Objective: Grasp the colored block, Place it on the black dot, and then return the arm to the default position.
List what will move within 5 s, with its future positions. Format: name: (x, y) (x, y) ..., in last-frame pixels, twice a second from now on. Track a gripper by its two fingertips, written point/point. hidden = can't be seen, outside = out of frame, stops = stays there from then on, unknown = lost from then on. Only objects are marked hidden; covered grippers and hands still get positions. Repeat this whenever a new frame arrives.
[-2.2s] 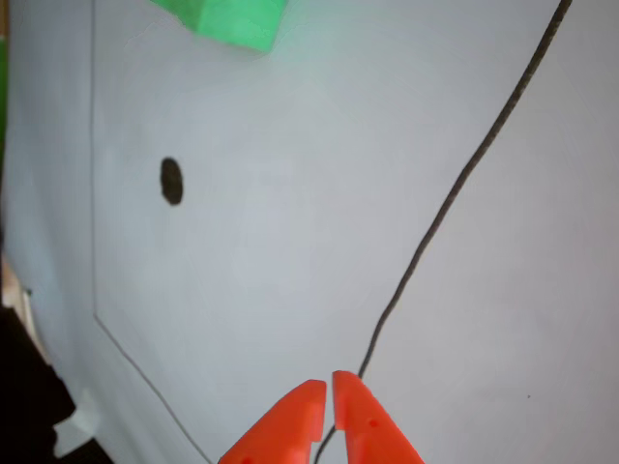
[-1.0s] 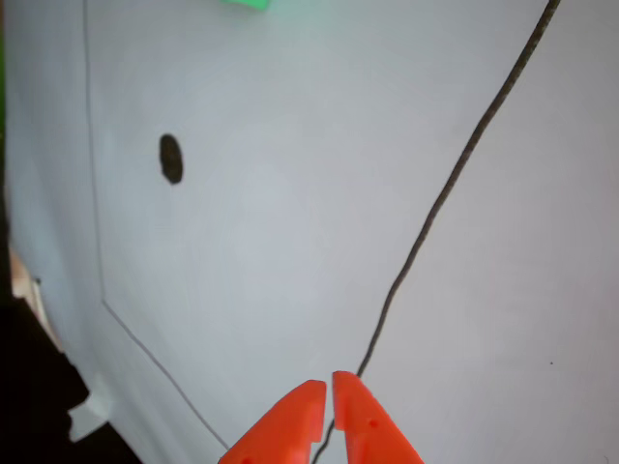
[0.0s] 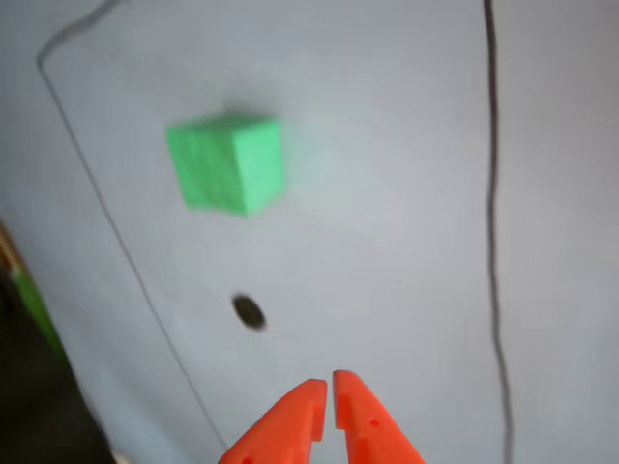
green foam block: (227, 164) (228, 253) (269, 298) (302, 292) (252, 294) (207, 316) (181, 356) (181, 376) (215, 385) (282, 379) (282, 379)
orange gripper: (319, 382)/(342, 372) (320, 381)/(343, 371) (320, 381)/(343, 371) (237, 373)/(343, 371) (86, 389)/(342, 372) (21, 403)/(342, 372) (18, 404)/(342, 372) (56, 394)/(342, 373) (124, 385)/(342, 373) (213, 377)/(342, 373) (213, 377)/(342, 373)

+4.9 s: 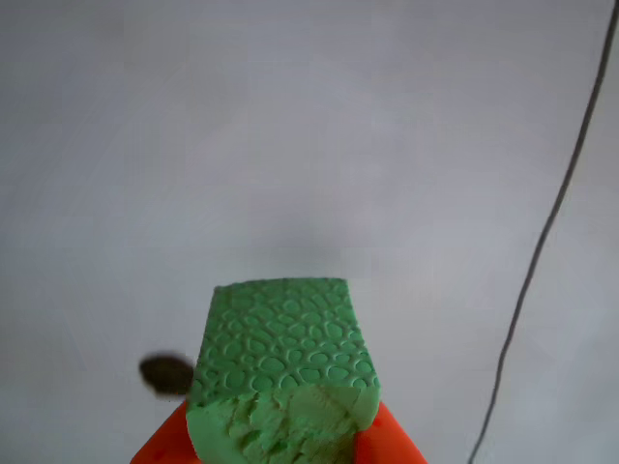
green foam block: (282, 379) (282, 379) (282, 379) (282, 379) (282, 379) (282, 379) (274, 380) (245, 373) (258, 307) (203, 106) (254, 176)
orange gripper: (213, 377)/(342, 373) (213, 377)/(342, 373) (213, 377)/(342, 373) (213, 377)/(342, 373) (213, 377)/(342, 373) (213, 377)/(342, 373) (204, 376)/(342, 373) (141, 379)/(340, 373) (0, 406)/(339, 370) (258, 371)/(342, 371) (317, 382)/(340, 373)

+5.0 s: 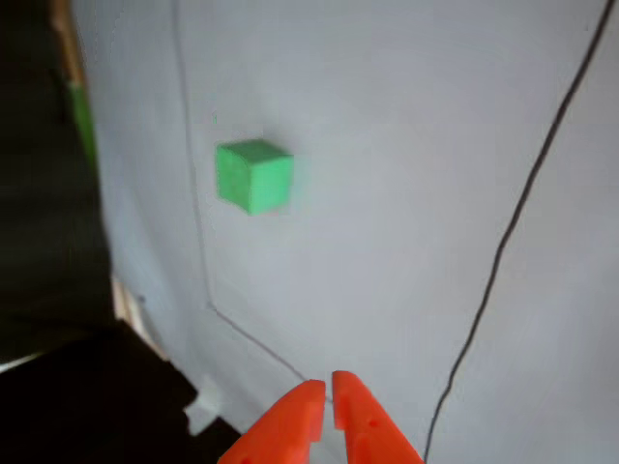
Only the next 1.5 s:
green foam block: (254, 176) (293, 191) (215, 175) (133, 157)

